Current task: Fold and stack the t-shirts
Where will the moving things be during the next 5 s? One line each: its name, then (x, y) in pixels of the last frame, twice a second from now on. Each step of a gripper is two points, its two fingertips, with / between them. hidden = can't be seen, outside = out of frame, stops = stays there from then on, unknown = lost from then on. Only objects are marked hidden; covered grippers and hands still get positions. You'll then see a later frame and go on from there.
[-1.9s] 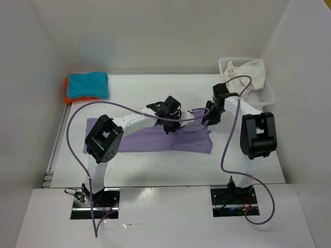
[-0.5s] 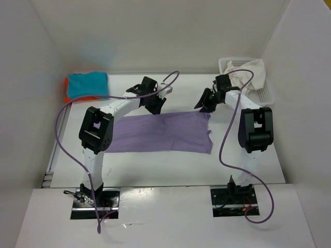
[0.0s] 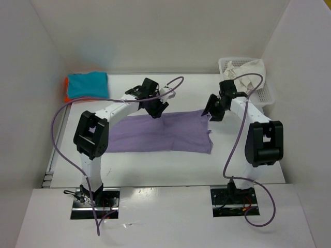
purple t-shirt: (150, 133) (150, 133) (147, 131) (141, 122) (138, 116) (138, 116) (138, 116) (138, 116) (138, 116) (141, 116) (154, 121)
left gripper: (154, 118)/(160, 117) (88, 120)/(98, 122) (87, 121)/(90, 121) (84, 131)/(87, 131) (84, 144)/(88, 145) (79, 145)/(87, 147) (71, 136)/(82, 137) (71, 137)/(83, 138) (72, 139)/(84, 139) (75, 139)/(87, 139) (99, 139)/(108, 138)
right gripper: (202, 115)/(210, 121) (202, 142)/(211, 150) (202, 142)/(204, 144) (192, 110)/(196, 112) (172, 93)/(181, 95) (126, 137)/(139, 136) (111, 147)/(123, 150) (108, 153)/(120, 157) (111, 160)/(117, 163) (127, 160)/(129, 161) (158, 167)/(160, 168)

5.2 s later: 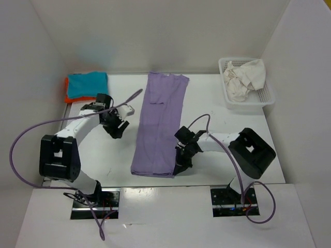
purple t-shirt: (160, 125) (160, 125) (160, 125) (160, 125) (160, 126) (160, 127) (159, 128) (160, 123) (161, 113) (161, 109) (161, 108)
left gripper: (114, 138)/(121, 137) (130, 177)/(142, 163) (127, 188)/(146, 173) (140, 177)/(143, 175) (141, 177)/(143, 176) (141, 178)/(143, 177) (142, 177)/(144, 175) (142, 163)/(144, 161) (142, 137)/(144, 135) (144, 119)/(146, 117) (144, 115)/(146, 114)
right gripper: (173, 174)/(175, 175) (173, 172)/(181, 174) (171, 171)/(179, 173) (173, 171)/(176, 173) (173, 175)/(176, 176) (174, 179)/(177, 180) (173, 179)/(176, 180) (172, 165)/(174, 166) (174, 137)/(176, 138) (178, 118)/(180, 119) (177, 112)/(179, 114)

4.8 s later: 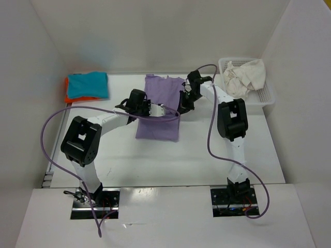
purple t-shirt: (161, 108) (161, 107) (161, 107) (161, 107) (161, 107) (161, 109) (160, 113) (160, 114) (160, 114) (160, 114) (160, 119)
left gripper: (144, 115)/(146, 114) (144, 115)/(146, 114) (144, 115)/(148, 112) (142, 126)/(148, 117) (142, 147)/(147, 134) (144, 146)/(148, 139) (149, 160)/(155, 144) (150, 155)/(156, 144) (150, 151)/(154, 145) (150, 149)/(152, 146) (147, 152)/(150, 150)
right gripper: (177, 113)/(179, 114) (178, 112)/(180, 113) (177, 110)/(183, 113) (177, 121)/(183, 123) (173, 138)/(179, 140) (176, 139)/(179, 141) (180, 146)/(187, 148) (178, 147)/(186, 150) (176, 147)/(181, 149) (178, 147)/(180, 148) (178, 151)/(180, 152)

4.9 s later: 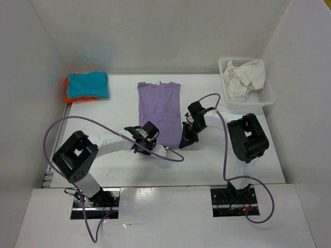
purple t-shirt: (159, 115) (162, 133) (164, 141) (166, 144) (166, 140) (166, 136) (166, 136) (166, 135) (167, 133) (165, 133) (161, 132)
left gripper: (149, 150)/(152, 147) (140, 162)/(143, 160) (140, 150)/(143, 149) (144, 131)/(146, 130) (148, 123)/(151, 122) (150, 116)/(154, 114) (146, 114)/(152, 113) (142, 119)/(151, 122) (142, 125)/(154, 131) (146, 126)/(156, 130) (145, 126)/(151, 128)
right gripper: (179, 148)/(181, 149) (175, 167)/(177, 168) (179, 164)/(181, 165) (185, 153)/(187, 154) (188, 140)/(192, 143) (192, 129)/(197, 132) (190, 128)/(193, 130) (185, 129)/(187, 130) (188, 127)/(190, 128) (193, 133)/(194, 135) (188, 135)/(190, 137)

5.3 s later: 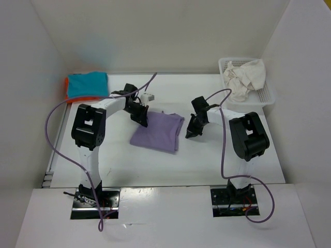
purple t-shirt: (158, 131) (135, 107) (116, 88) (100, 83) (92, 87) (92, 88) (92, 88) (92, 88) (88, 91) stops
left gripper: (145, 126)/(147, 127) (125, 99)/(127, 99) (112, 77)/(114, 77) (93, 74)/(95, 74) (80, 83)/(82, 83) (70, 84)/(75, 81) (68, 76)/(76, 75) (71, 82)/(83, 84) (68, 91)/(79, 93) (64, 70)/(76, 74) (113, 71)/(127, 69)
right gripper: (186, 137)/(187, 138) (193, 131)/(194, 132) (197, 129)/(198, 130) (197, 129)/(198, 130) (196, 129)/(197, 130) (194, 128)/(196, 130) (193, 128)/(195, 130) (193, 129)/(194, 130) (193, 129)/(195, 130) (196, 115)/(201, 118) (220, 69)/(229, 74)

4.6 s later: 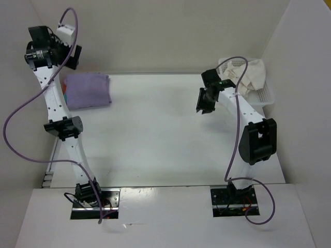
cream white t-shirt: (244, 79) (244, 79) (244, 79) (247, 71) (242, 67) (178, 87) (146, 115) (141, 125) (141, 125) (146, 124) (165, 124)
left gripper: (63, 64)/(75, 69) (130, 74)/(146, 69) (158, 99)/(170, 102) (156, 100)/(168, 103) (148, 98)/(160, 101) (109, 88)/(120, 93) (100, 99)/(110, 105) (113, 140)/(130, 138) (119, 165)/(140, 161) (119, 169)/(140, 166) (120, 169)/(141, 167)
right gripper: (197, 112)/(202, 114) (229, 54)/(239, 60) (230, 88)/(237, 92) (244, 65)/(248, 68) (250, 42)/(252, 44) (193, 37)/(196, 39) (177, 59)/(187, 63) (176, 93)/(186, 96) (174, 110)/(178, 112) (188, 111)/(189, 112) (213, 100)/(215, 102)

